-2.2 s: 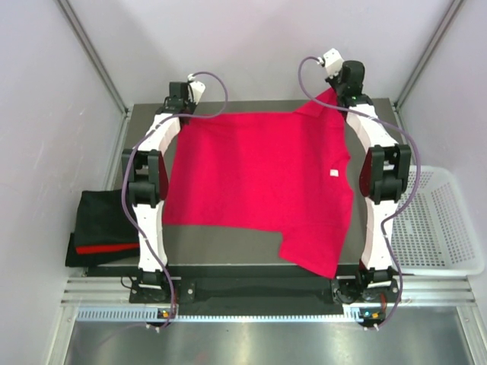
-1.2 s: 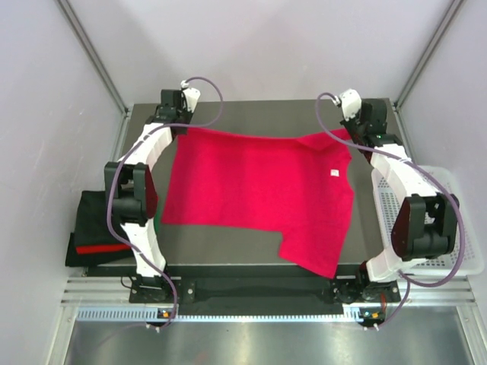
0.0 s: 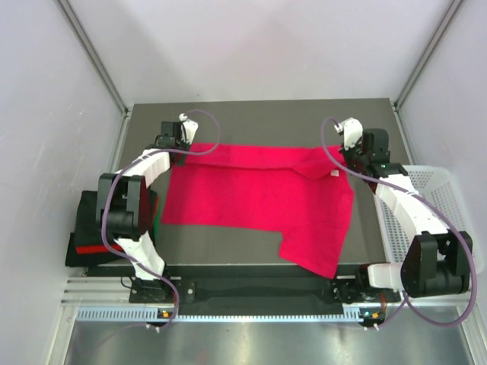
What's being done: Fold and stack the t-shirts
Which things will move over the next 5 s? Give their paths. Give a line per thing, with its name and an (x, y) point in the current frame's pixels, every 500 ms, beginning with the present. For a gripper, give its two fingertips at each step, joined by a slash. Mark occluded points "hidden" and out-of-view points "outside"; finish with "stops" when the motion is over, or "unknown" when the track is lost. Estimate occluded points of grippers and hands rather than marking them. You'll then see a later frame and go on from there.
robot's left gripper: (178, 159)/(178, 159) (173, 165)/(174, 165) (170, 147)/(171, 147) (184, 164)/(184, 164) (183, 167)/(183, 167) (180, 167)/(180, 167) stops
robot's right gripper: (349, 160)/(349, 160) (342, 170)/(342, 170) (341, 170)/(341, 170) (340, 171)/(340, 171) (338, 165)/(338, 165) (338, 145)/(347, 141) (317, 171)/(322, 166) (310, 180)/(315, 175) (310, 183)/(314, 178) (310, 174)/(311, 173) (305, 181)/(306, 180)

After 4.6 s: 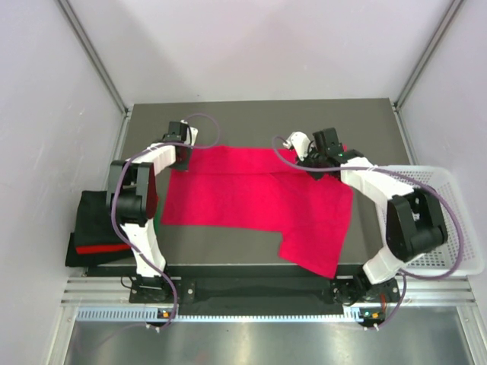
robot's right gripper: (308, 172)/(309, 171) (305, 182)/(307, 178) (303, 189)/(306, 185) (303, 186)/(306, 182) (305, 185)/(305, 184) (306, 178)/(306, 178) (293, 182)/(295, 178) (315, 190)/(318, 186) (312, 194)/(315, 189) (313, 192)/(315, 190) (316, 187)/(316, 186)

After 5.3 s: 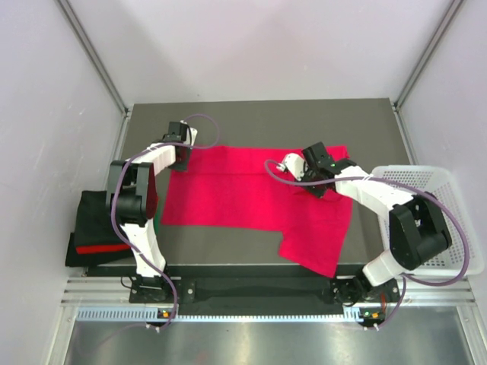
robot's right gripper: (314, 191)/(314, 191) (316, 190)/(316, 190) (318, 179)/(318, 179) (320, 166)/(321, 166) (321, 166)/(325, 161) (317, 189)/(320, 182) (318, 189)/(321, 182) (319, 183)/(320, 182) (322, 181)/(324, 177) (324, 189)/(326, 183) (326, 185)/(328, 182)

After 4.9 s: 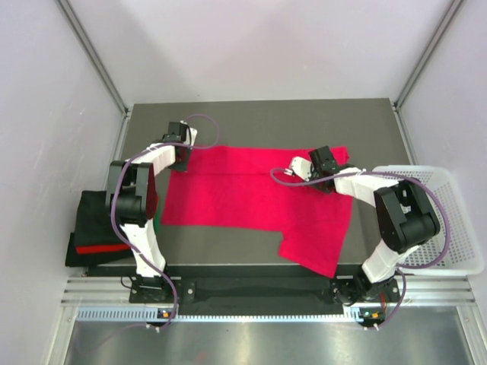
robot's right gripper: (326, 185)/(328, 182) (328, 186)/(328, 186) (329, 180)/(329, 180) (326, 191)/(329, 184) (325, 190)/(328, 183) (325, 187)/(328, 181) (326, 183)/(327, 183) (330, 176)/(330, 176) (324, 190)/(325, 189) (324, 194)/(326, 191) (323, 197)/(325, 193)

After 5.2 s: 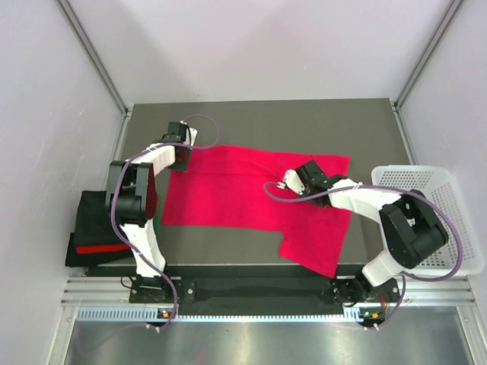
robot's right gripper: (323, 198)/(324, 195) (322, 194)/(322, 194) (313, 202)/(315, 196) (320, 198)/(322, 193) (323, 193)/(323, 191) (319, 192)/(319, 192) (325, 184)/(328, 179) (323, 173)/(327, 168) (322, 184)/(326, 180) (325, 188)/(326, 187) (320, 198)/(323, 194)

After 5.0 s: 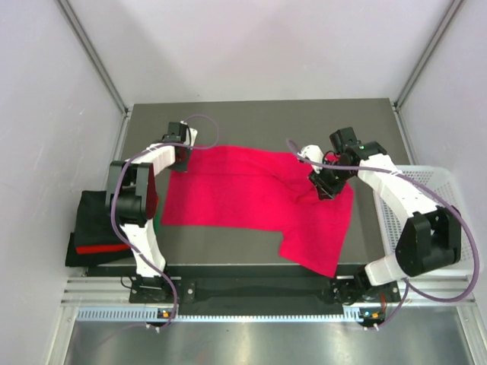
robot's left gripper: (178, 170)/(178, 170) (178, 170)/(178, 170) (178, 170)/(178, 170) (178, 170)/(178, 170) (179, 170)/(179, 170) (177, 170)/(177, 170) (171, 170)/(171, 170) (157, 163)/(161, 163) (173, 155)/(177, 153) (179, 159)/(183, 157) (184, 164)/(188, 162)
robot's right gripper: (321, 198)/(324, 193) (321, 186)/(325, 182) (322, 184)/(326, 180) (325, 183)/(325, 183) (318, 212)/(320, 208) (335, 172)/(339, 168) (339, 172)/(344, 169) (342, 170)/(348, 166) (346, 166)/(346, 166) (349, 156)/(357, 153) (352, 158)/(360, 155)

